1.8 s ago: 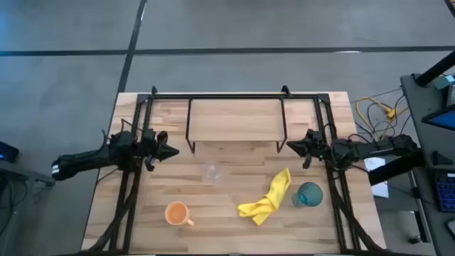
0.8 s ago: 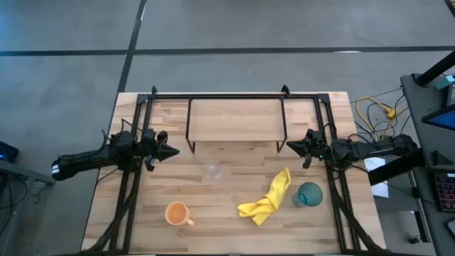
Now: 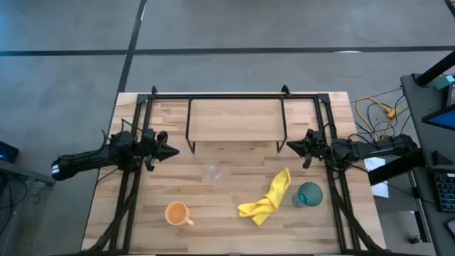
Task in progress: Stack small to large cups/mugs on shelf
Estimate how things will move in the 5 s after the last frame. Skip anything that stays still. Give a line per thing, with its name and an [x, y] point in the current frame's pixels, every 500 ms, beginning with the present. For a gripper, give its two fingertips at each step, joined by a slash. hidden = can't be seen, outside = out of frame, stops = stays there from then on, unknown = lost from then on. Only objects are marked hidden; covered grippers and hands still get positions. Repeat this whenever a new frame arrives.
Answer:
robot's left gripper: [179, 153]/[179, 153] [179, 153]/[179, 153] [179, 153]/[179, 153] [179, 153]/[179, 153] [179, 153]/[179, 153] [179, 153]/[179, 153] [178, 147]/[178, 147] [181, 145]/[181, 145] [191, 145]/[191, 145] [213, 152]/[213, 152] [214, 159]/[214, 159]
robot's right gripper: [287, 143]/[287, 143] [287, 143]/[287, 143] [287, 143]/[287, 143] [287, 142]/[287, 142] [286, 152]/[286, 152] [292, 148]/[292, 148] [292, 141]/[292, 141] [292, 137]/[292, 136] [292, 136]/[292, 136] [294, 137]/[294, 137] [295, 133]/[295, 133]

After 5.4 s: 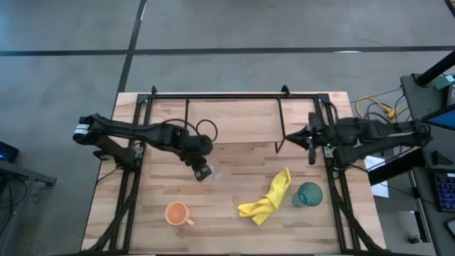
robot's left gripper: [207, 167]/[207, 167] [208, 176]/[208, 176] [210, 176]/[210, 176] [208, 172]/[208, 172] [207, 167]/[207, 167] [208, 176]/[208, 176] [216, 177]/[216, 177] [218, 172]/[220, 177] [218, 172]/[220, 177] [217, 173]/[218, 176] [216, 174]/[216, 174]
robot's right gripper: [285, 138]/[285, 137] [275, 136]/[275, 136] [265, 136]/[265, 136] [258, 143]/[258, 143] [251, 145]/[252, 144] [258, 139]/[258, 138] [267, 133]/[267, 133] stops

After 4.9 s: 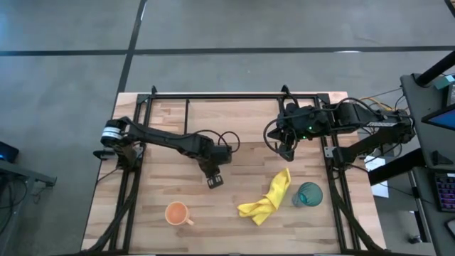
clear plastic cup: hidden [217, 159] [204, 128] [200, 123] [197, 120] stops
robot's left gripper: [217, 175]/[217, 175] [216, 163]/[216, 163] [204, 130]/[204, 130] [201, 120]/[201, 120] [203, 123]/[203, 123] [201, 123]/[201, 125] [203, 120]/[204, 123] [202, 115]/[203, 118] [195, 150]/[196, 153] [179, 186]/[182, 189] [182, 207]/[184, 210]
robot's right gripper: [268, 135]/[268, 135] [268, 135]/[268, 135] [268, 135]/[268, 135] [268, 136]/[268, 135] [268, 135]/[268, 135] [268, 136]/[268, 135] [268, 136]/[268, 135] [269, 136]/[269, 136] [269, 142]/[269, 142] [268, 146]/[268, 146] [267, 150]/[267, 150]

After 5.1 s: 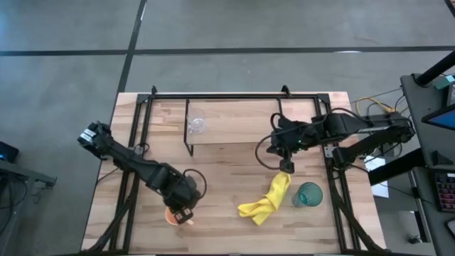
orange mug: [178, 214] [178, 214] [178, 214] [178, 214] hidden hidden hidden hidden [205, 132] [211, 129] [218, 126]
robot's left gripper: [179, 208]/[180, 211] [184, 218]/[184, 220] [180, 222]/[181, 224] [183, 224]/[184, 226] [182, 224]/[183, 226] [179, 228]/[179, 228] [180, 196]/[180, 196] [198, 157]/[198, 157] [205, 135]/[205, 135] [215, 136]/[215, 136] [218, 129]/[218, 129]
robot's right gripper: [267, 151]/[267, 151] [269, 154]/[269, 153] [265, 153]/[265, 153] [264, 153]/[264, 153] [264, 153]/[264, 153] [264, 153]/[264, 152] [262, 152]/[262, 152] [261, 152]/[261, 152] [259, 148]/[259, 148] [258, 144]/[258, 143] [258, 144]/[258, 143]

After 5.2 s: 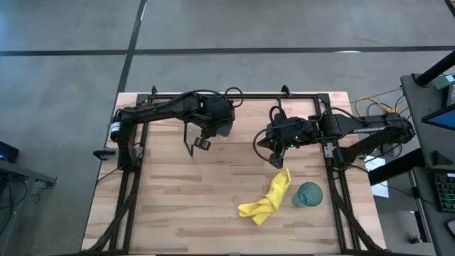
orange mug: [220, 125] [225, 125] hidden hidden hidden hidden hidden hidden [225, 113] stops
robot's left gripper: [218, 128]/[218, 128] [220, 130]/[220, 131] [221, 124]/[220, 126] [221, 123]/[221, 126] [222, 124]/[221, 126] [223, 124]/[222, 126] [224, 124]/[224, 126] [223, 122]/[223, 124] [224, 119]/[223, 121] [231, 123]/[230, 126] [225, 106]/[226, 109]
robot's right gripper: [258, 144]/[258, 143] [257, 136]/[257, 135] [257, 132]/[257, 132] [251, 134]/[251, 134] [249, 129]/[249, 129] [249, 129]/[249, 129] [249, 130]/[249, 130] [249, 130]/[249, 130] [249, 130]/[249, 130] [251, 137]/[251, 137] [279, 154]/[279, 154]

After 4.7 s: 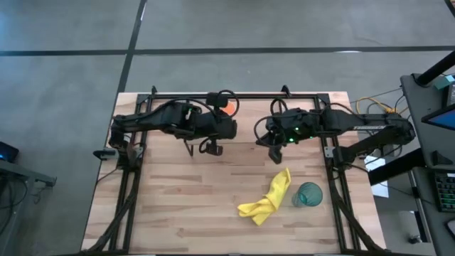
teal tumbler: [308, 195] [308, 195] [308, 195] [307, 195] [306, 194] [306, 194] [306, 194] [307, 194] [305, 189] [293, 167] [280, 145]
robot's left gripper: [231, 121]/[231, 124] [223, 105]/[223, 107] [194, 122]/[195, 124] [192, 132]/[192, 135] [192, 132]/[193, 135] [192, 132]/[193, 135] [192, 132]/[193, 135] [192, 133]/[193, 135] [192, 133]/[193, 135] [192, 133]/[193, 135] [201, 134]/[201, 137]
robot's right gripper: [256, 143]/[256, 142] [293, 166]/[293, 166] [306, 188]/[306, 188] [308, 186]/[308, 186] [304, 189]/[304, 189] [303, 194]/[303, 194] [301, 189]/[302, 183] [307, 186]/[307, 179] [307, 183]/[307, 183] [295, 171]/[295, 171] [291, 135]/[291, 135]

